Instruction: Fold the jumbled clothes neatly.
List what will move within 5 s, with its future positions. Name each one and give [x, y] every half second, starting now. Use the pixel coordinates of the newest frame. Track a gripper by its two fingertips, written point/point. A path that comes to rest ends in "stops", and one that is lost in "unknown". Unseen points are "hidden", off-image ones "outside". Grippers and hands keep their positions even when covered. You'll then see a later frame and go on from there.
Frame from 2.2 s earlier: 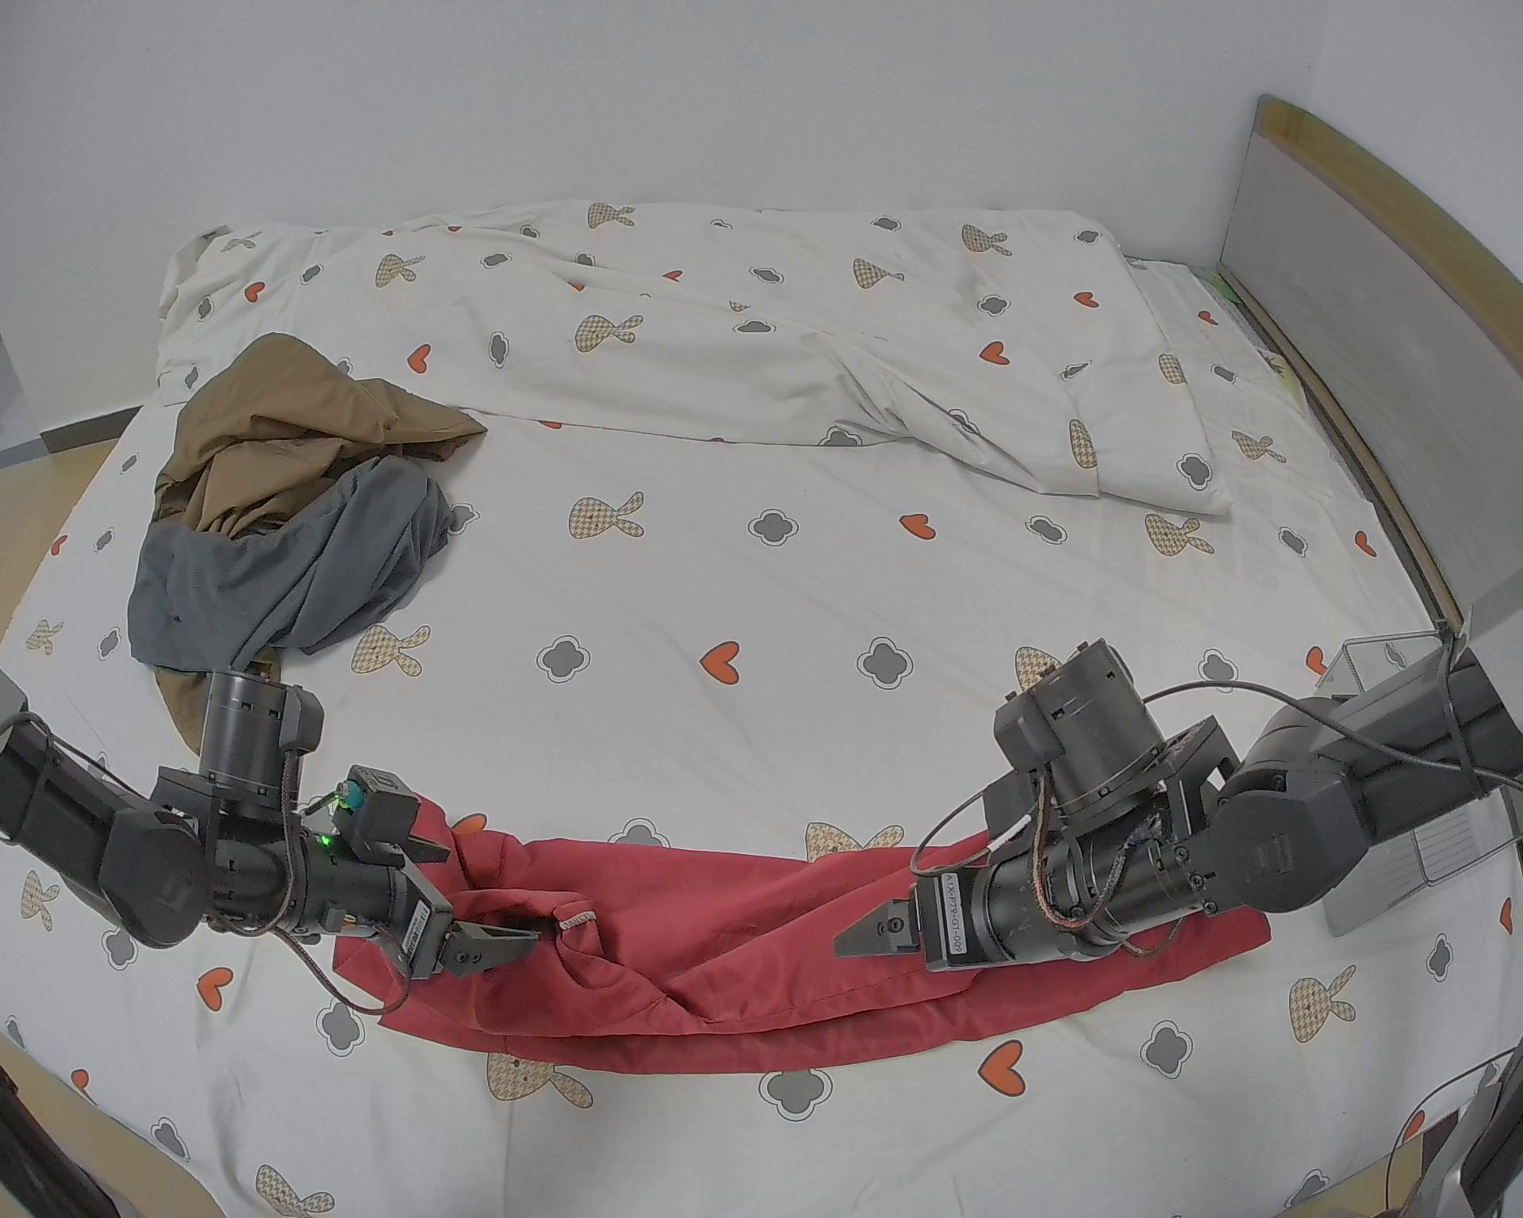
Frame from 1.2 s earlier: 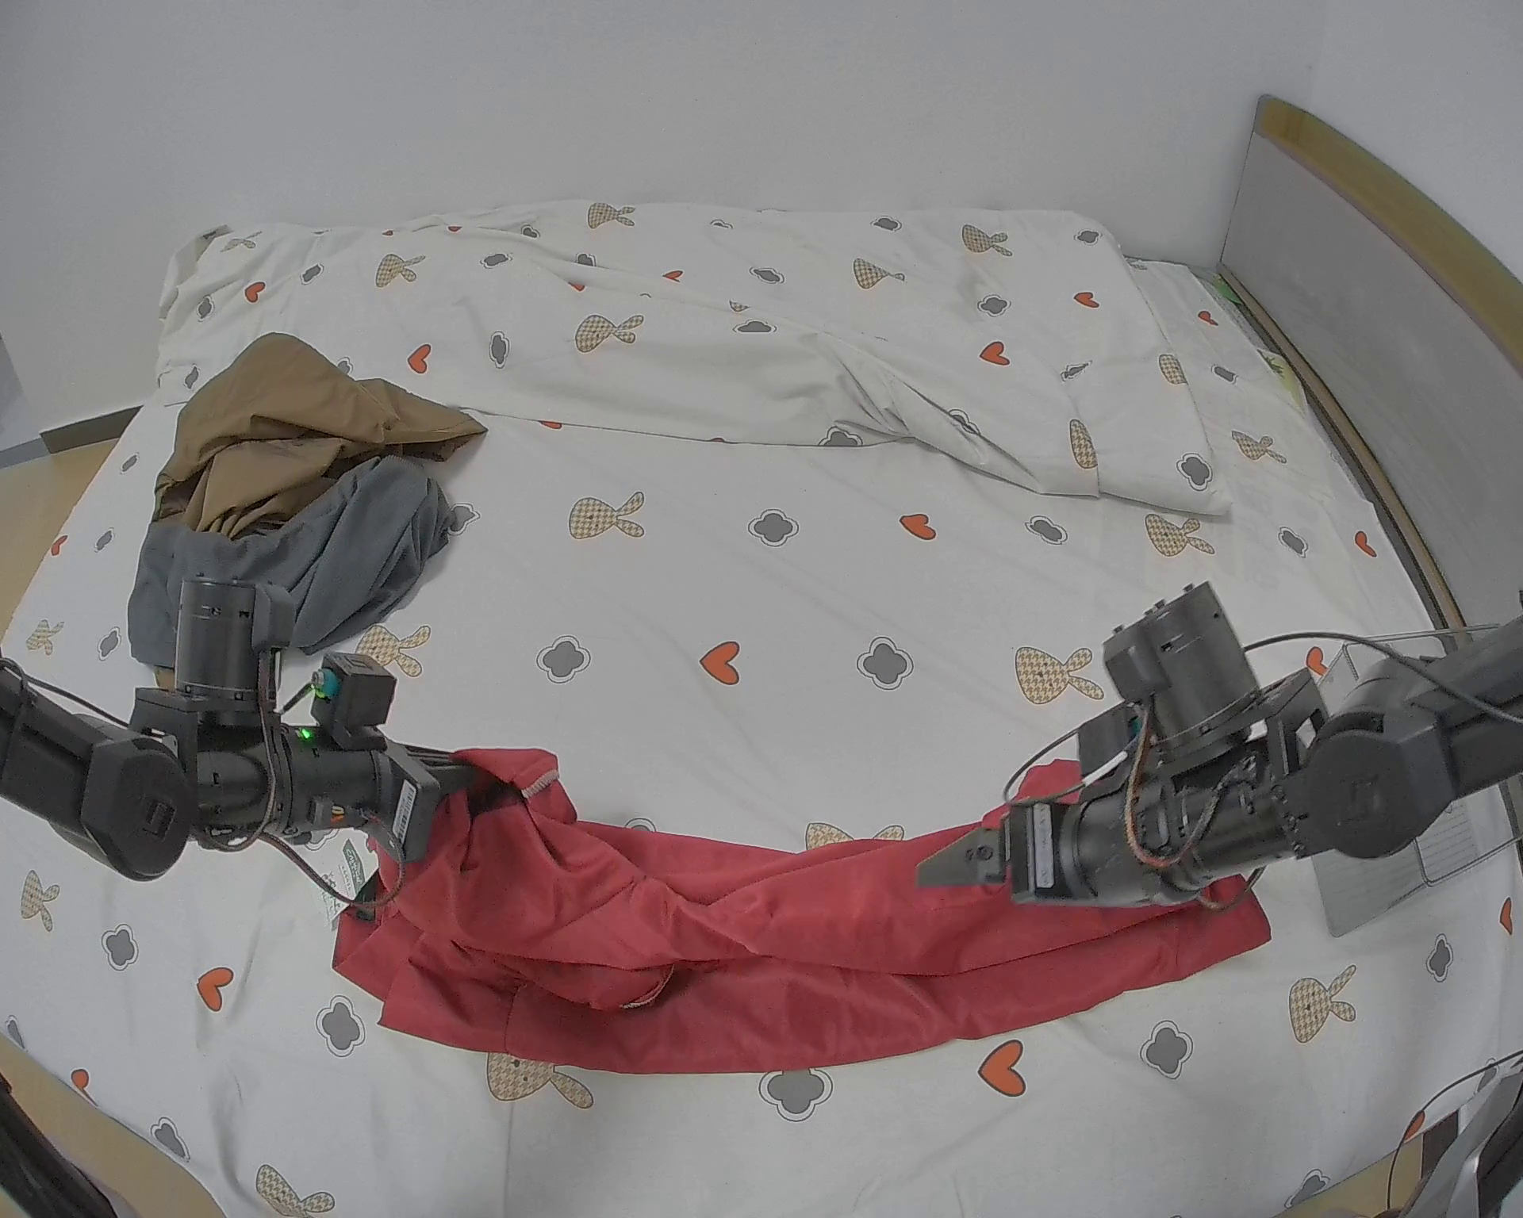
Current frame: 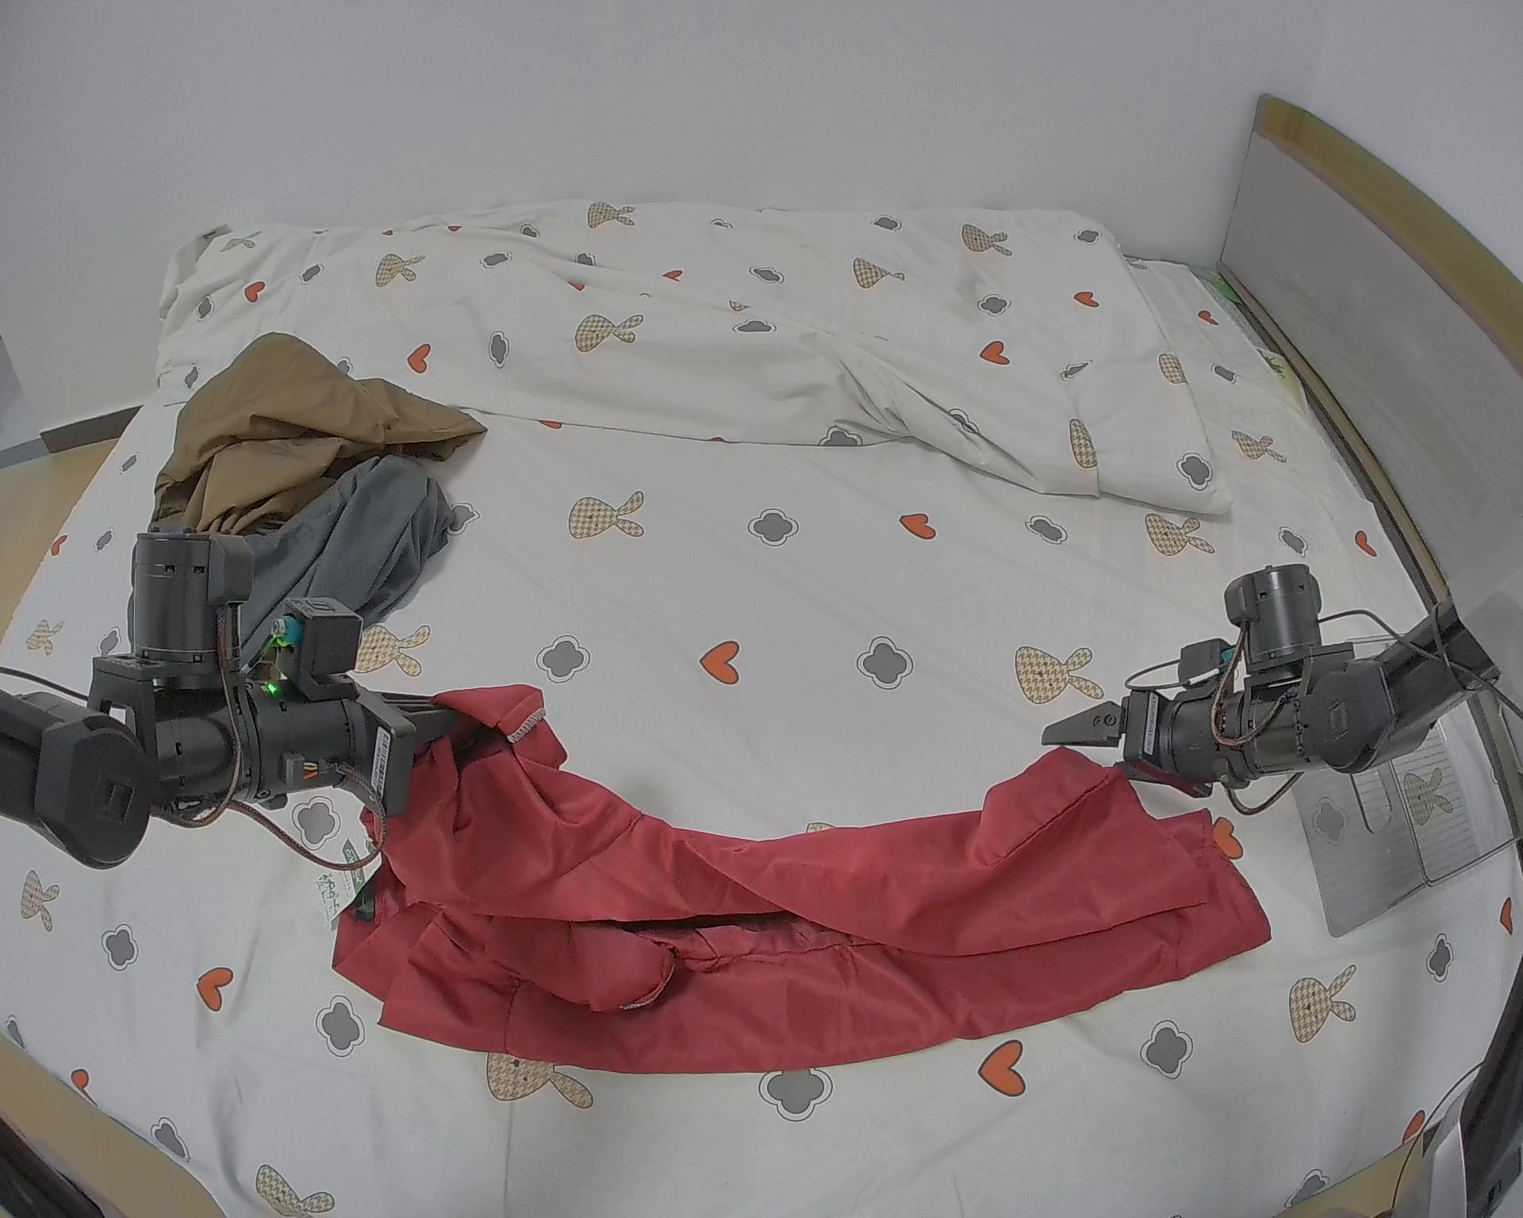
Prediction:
red jacket: [771, 911] [771, 911] [773, 907] [774, 903] [776, 899] [788, 845] [794, 825] [794, 819] [779, 831] [761, 818] [763, 810]
robot's left gripper: [458, 703]/[462, 706] [460, 708]/[465, 711] [466, 710]/[470, 713] [461, 709]/[466, 711] [446, 676]/[450, 678] [430, 613]/[434, 614] [448, 575]/[452, 576] [457, 576]/[461, 576] [457, 536]/[461, 538] [433, 498]/[437, 501] [452, 461]/[456, 464]
robot's right gripper: [1049, 726]/[1119, 761] [1035, 735]/[1092, 774] [1052, 743]/[1095, 789] [1084, 751]/[1099, 772] [1117, 702]/[1119, 705] [1144, 578]/[1145, 583] [1180, 560]/[1181, 564] [1183, 592]/[1184, 596] [1195, 607]/[1194, 610] stops

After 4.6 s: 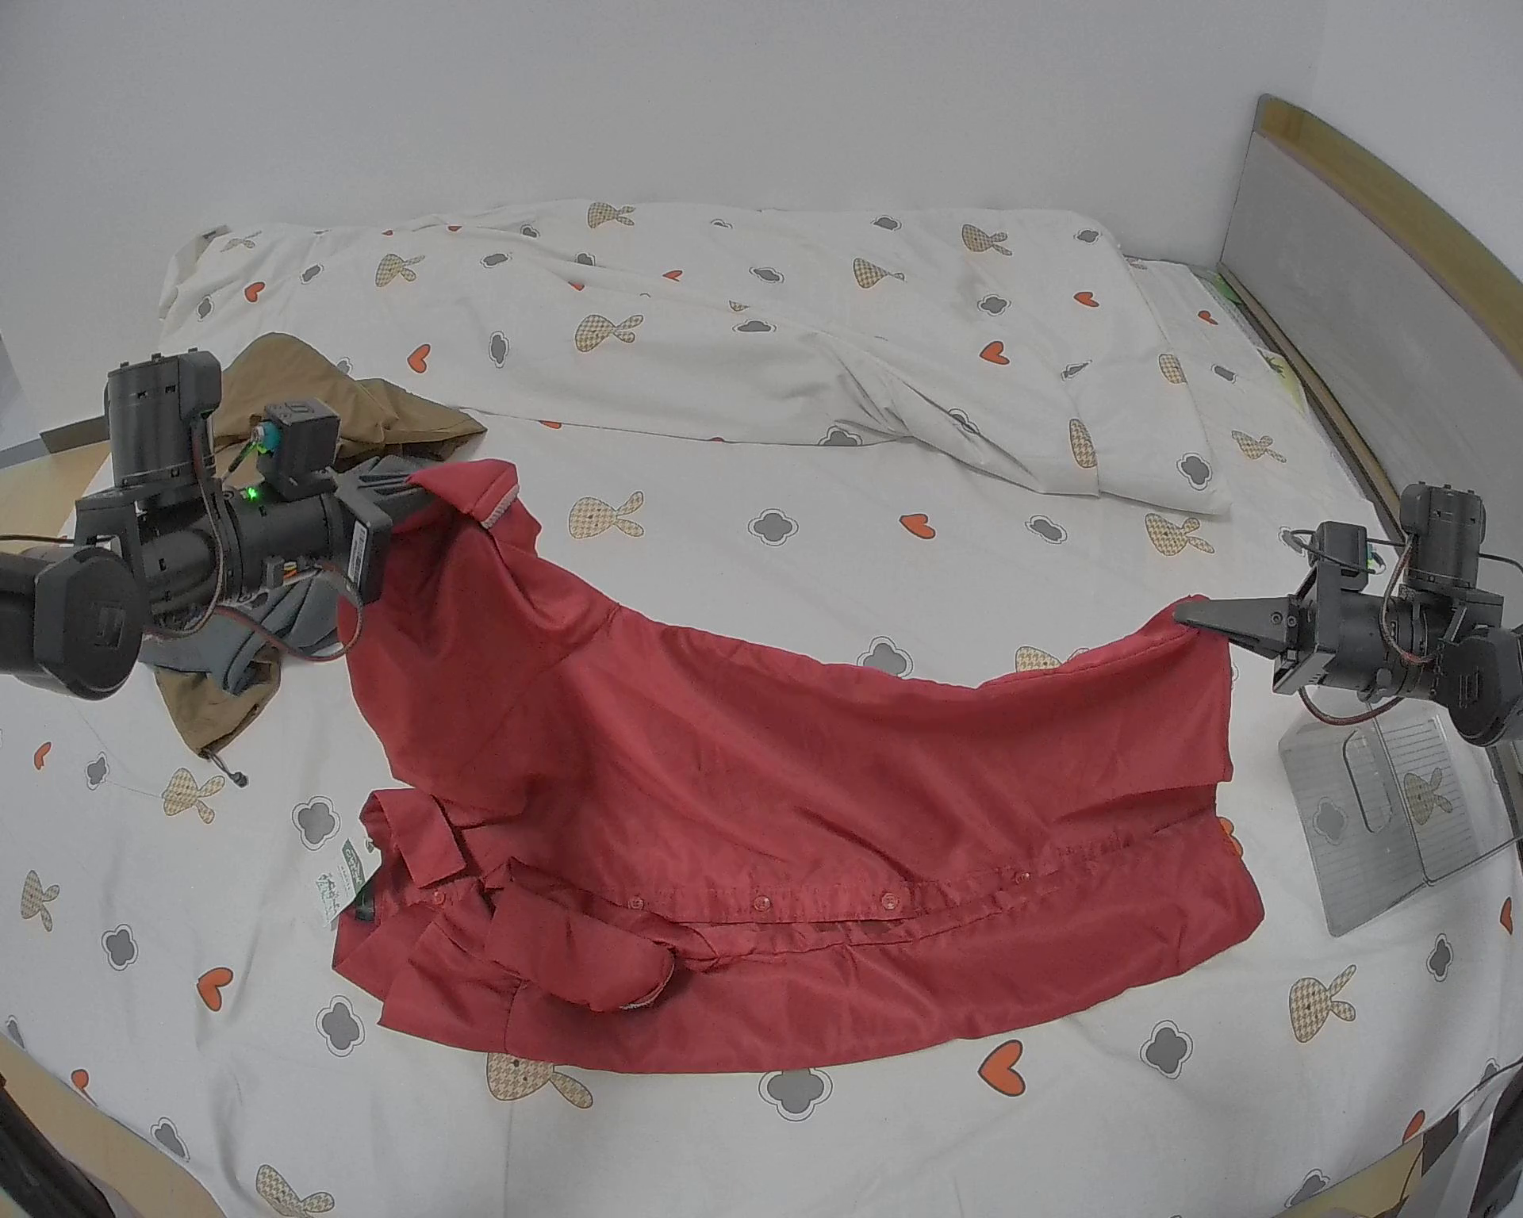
red jacket: [759, 814] [764, 809] [777, 858] [785, 893] stops
robot's left gripper: [433, 480]/[437, 483] [464, 469]/[468, 473] [476, 608]/[480, 613] [511, 753]/[515, 759] [511, 795]/[514, 800] [496, 788]/[522, 820] [454, 735]/[538, 834] [405, 702]/[508, 751] [447, 648]/[476, 555] [482, 697]/[461, 623] [493, 726]/[518, 674]
robot's right gripper: [1182, 606]/[1181, 609] [1185, 605]/[1185, 607] [1214, 640]/[1213, 642] [1199, 721]/[1199, 723] [1205, 751]/[1204, 753] [1204, 755]/[1201, 766] [1243, 682]/[1231, 707] [1201, 626]/[1222, 666] [1126, 637]/[1153, 683] [1106, 690]/[1136, 735] [1109, 696]/[1138, 739]

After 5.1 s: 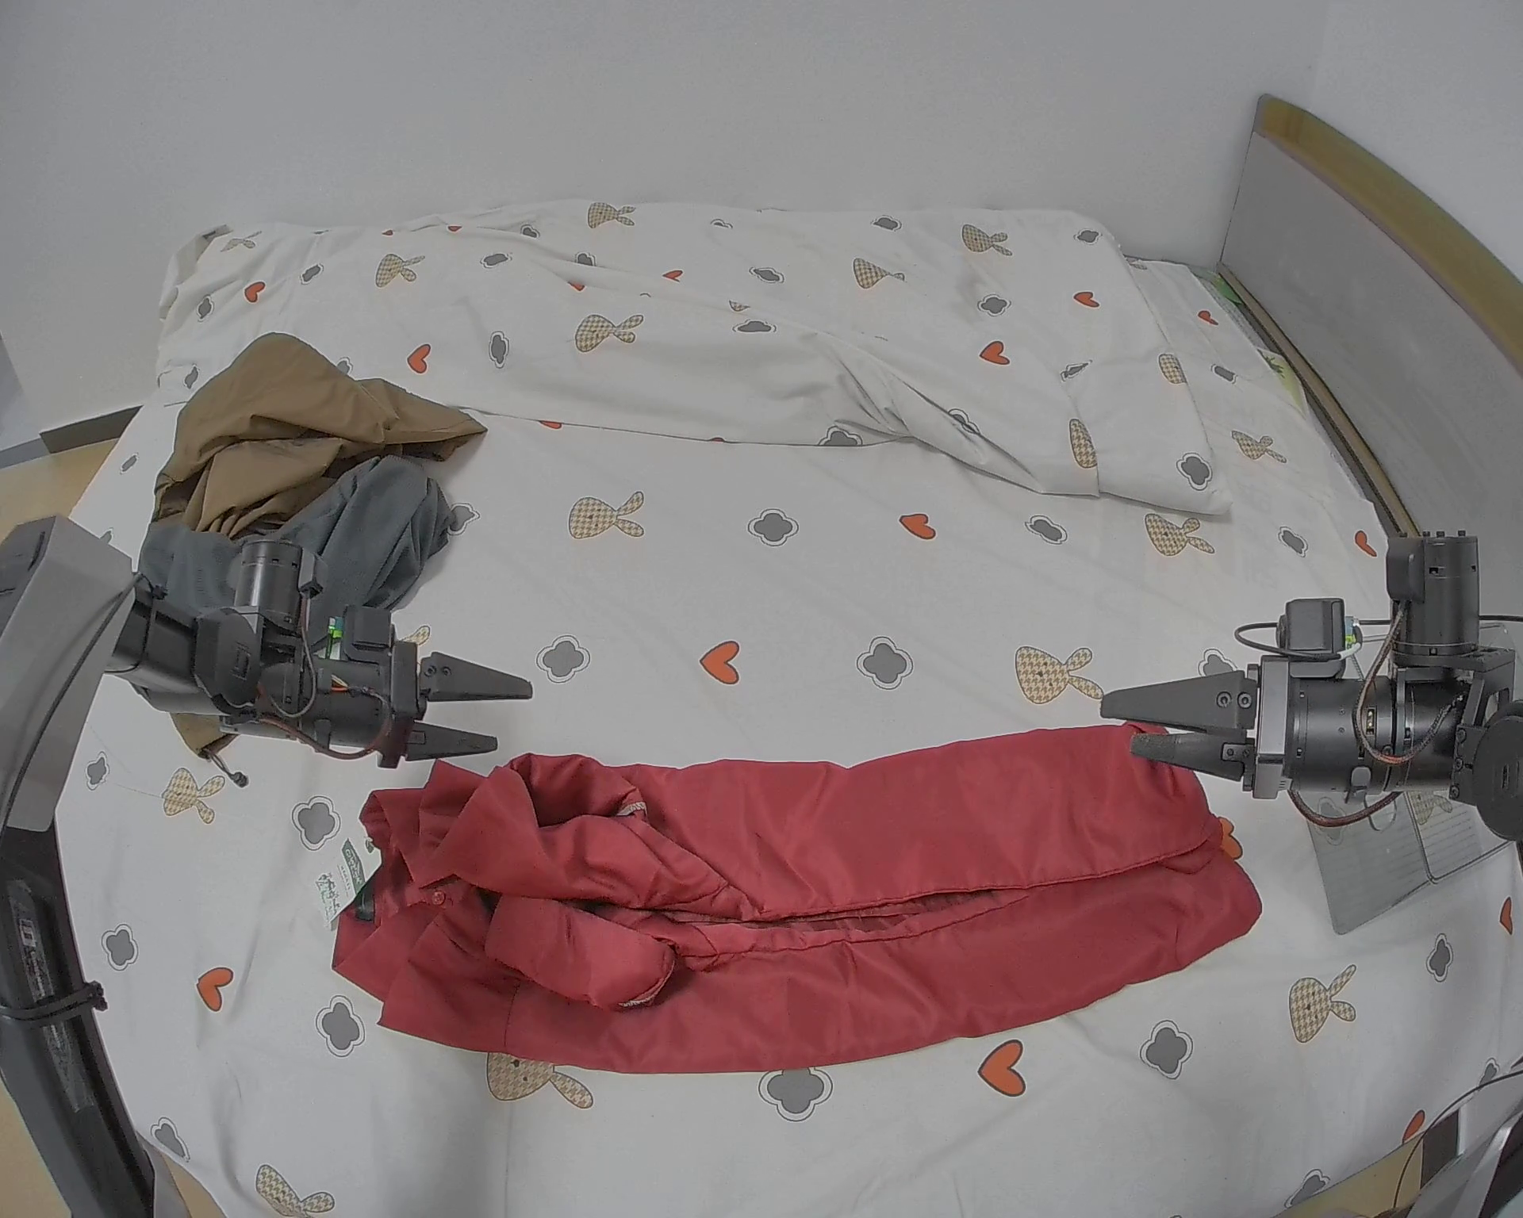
robot's left gripper: [500, 737]/[532, 689] [542, 774]/[578, 733] [549, 771]/[574, 746] [549, 744]/[551, 743] [563, 815]/[565, 815] [552, 822]/[554, 822] [554, 841]/[579, 830] [485, 841]/[518, 817] [423, 843]/[453, 812] [419, 847]/[451, 818] [456, 848]/[490, 823]
robot's right gripper: [1110, 696]/[1138, 739] [1104, 706]/[1133, 746] [1100, 709]/[1130, 749] [1098, 716]/[1127, 755] [1092, 725]/[1122, 763] [1086, 732]/[1116, 769] [1080, 742]/[1111, 777] [1077, 745]/[1107, 780] stops

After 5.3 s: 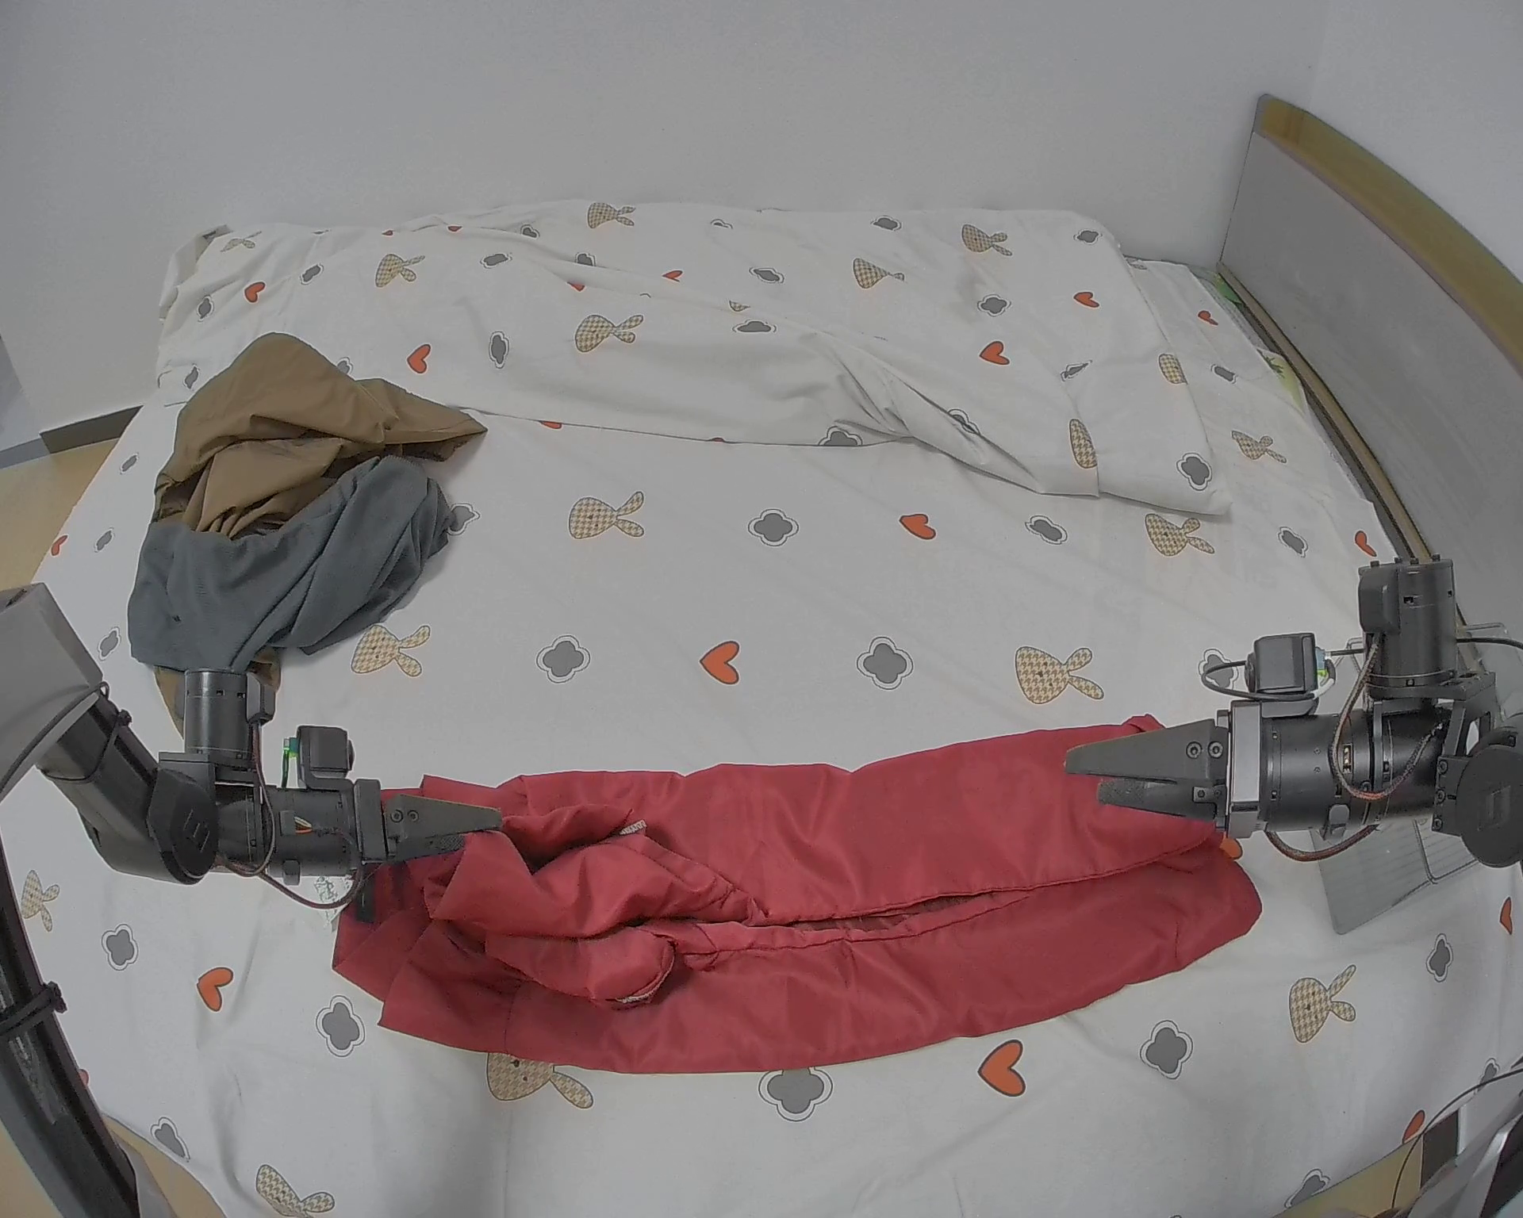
robot's left gripper: [463, 835]/[497, 813] [476, 844]/[510, 823] [443, 854]/[482, 831] [433, 796]/[477, 789] [558, 767]/[609, 780] [520, 874]/[572, 875] [528, 875]/[580, 877] [481, 792]/[526, 776] [484, 813]/[526, 794] [528, 830]/[572, 815] [525, 822]/[569, 808]
robot's right gripper: [1073, 752]/[1104, 786] [1074, 752]/[1105, 786] [1073, 753]/[1104, 787] [1070, 757]/[1102, 791] [1068, 759]/[1101, 793] [1063, 765]/[1096, 799] [1057, 772]/[1092, 805] [1065, 778]/[1132, 807] [1084, 817]/[1156, 842] [1112, 843]/[1185, 866] [1089, 868]/[1162, 891]

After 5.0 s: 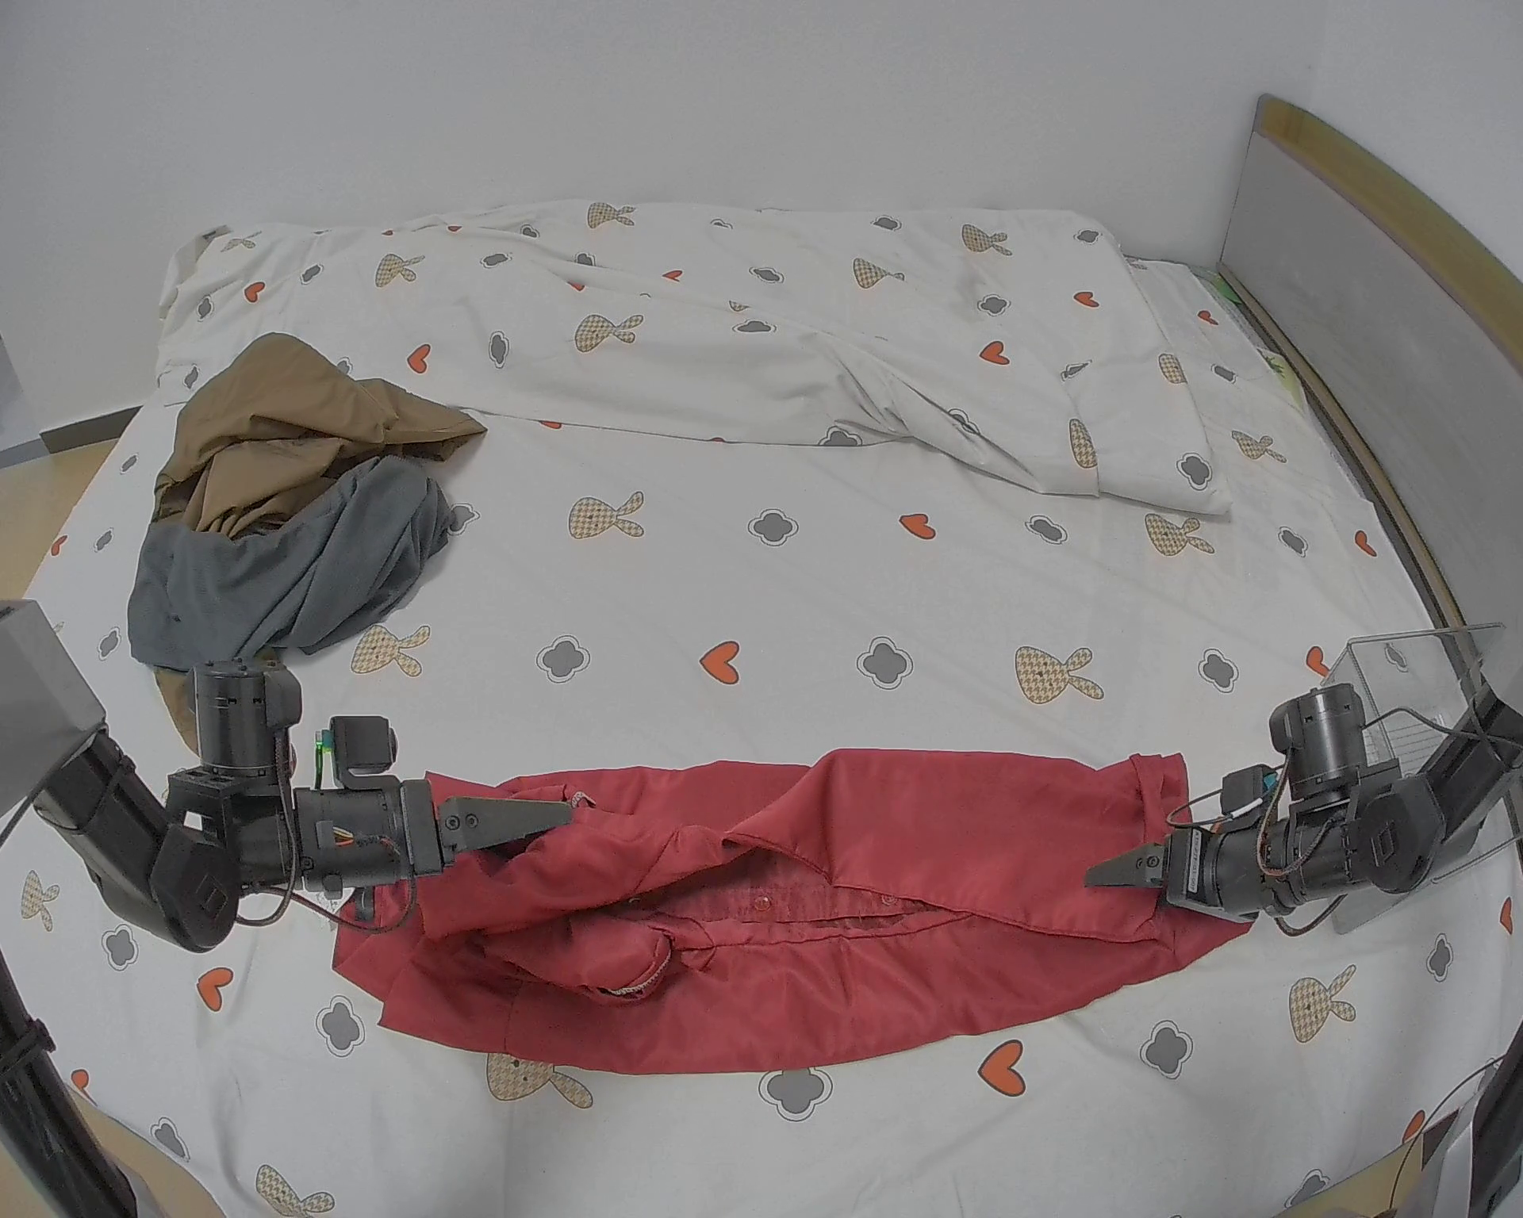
robot's left gripper: [525, 822]/[569, 808] [520, 813]/[564, 801] [528, 817]/[572, 807] [538, 847]/[584, 838] [541, 867]/[587, 855] stops
robot's right gripper: [1089, 868]/[1162, 891] [1083, 862]/[1147, 889] [1119, 877]/[1123, 879] [1149, 799]/[1153, 802] [1184, 692]/[1187, 695] [1156, 629]/[1159, 631] [1175, 713]/[1178, 713] [1167, 784]/[1180, 783] [1158, 848]/[1209, 848] [1153, 860]/[1203, 861] [1150, 841]/[1206, 835]

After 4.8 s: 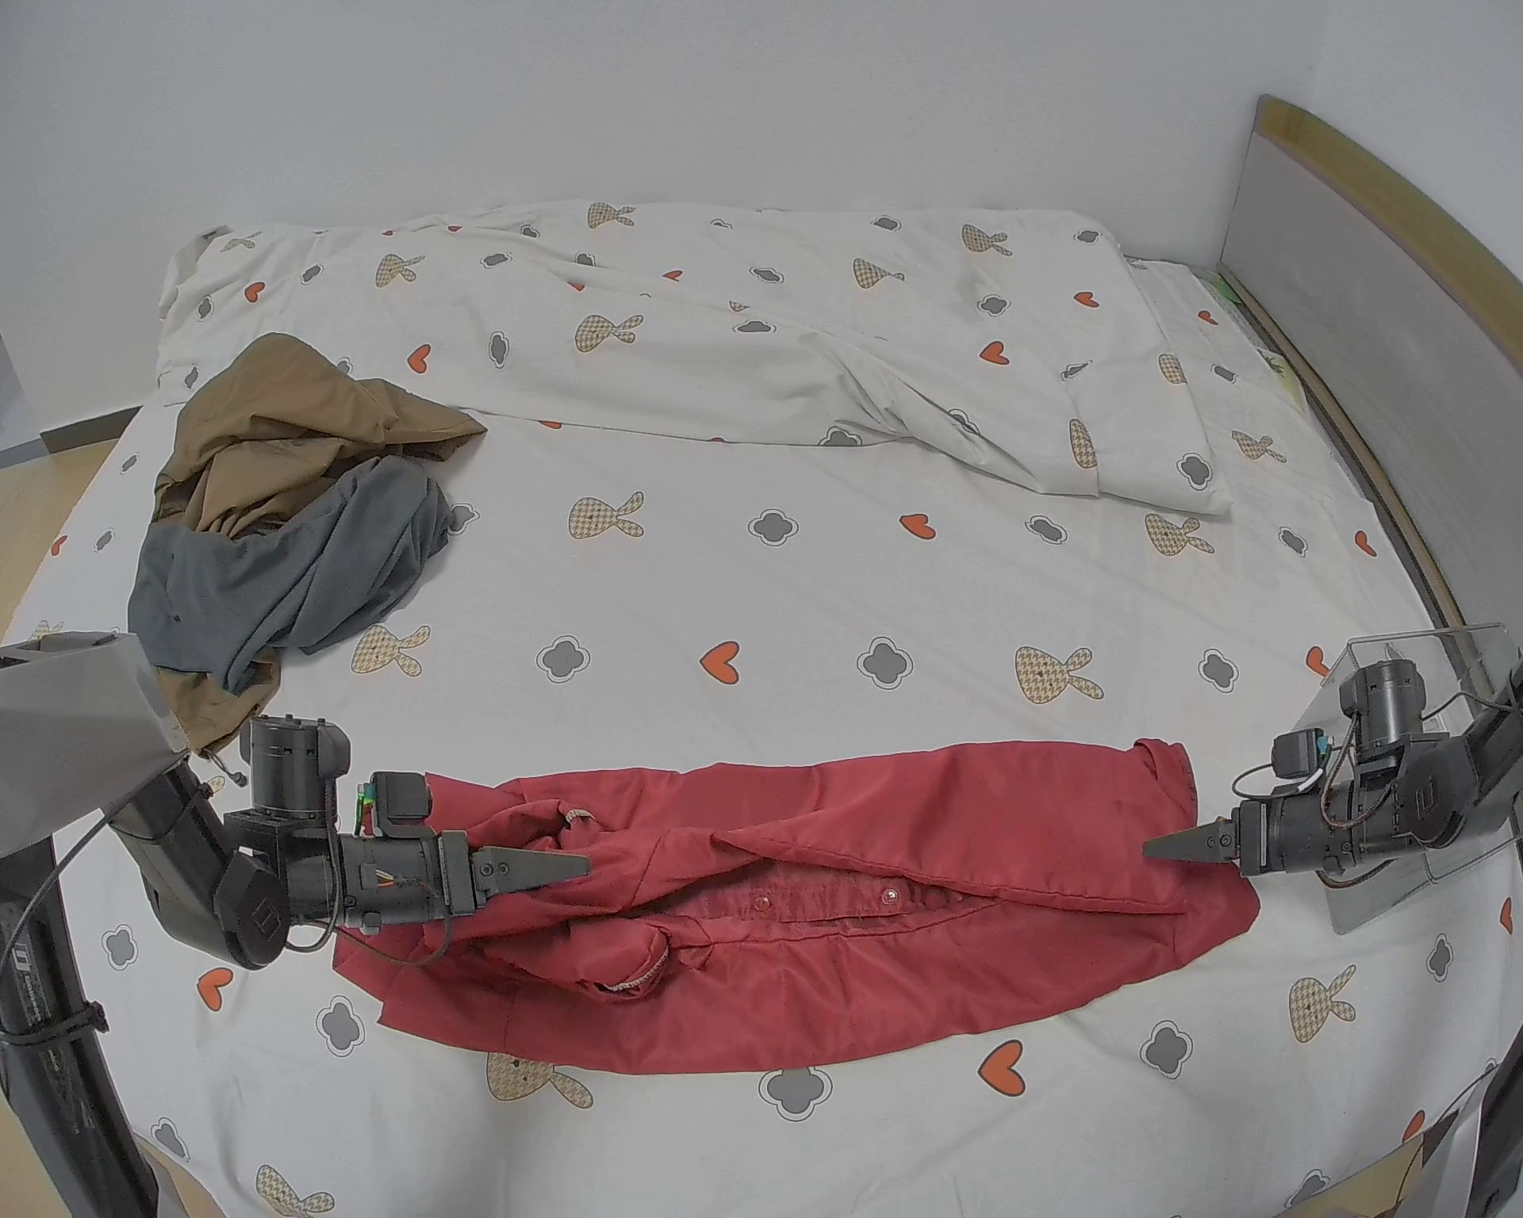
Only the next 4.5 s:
robot's right gripper: [1151, 838]/[1202, 834] [1135, 851]/[1196, 839] [1130, 856]/[1191, 844] [1121, 868]/[1182, 855] [1112, 867]/[1168, 862] [1128, 856]/[1153, 856] [1172, 758]/[1175, 759] [1165, 729]/[1169, 729] [1173, 773]/[1177, 773] [1168, 754]/[1237, 749]

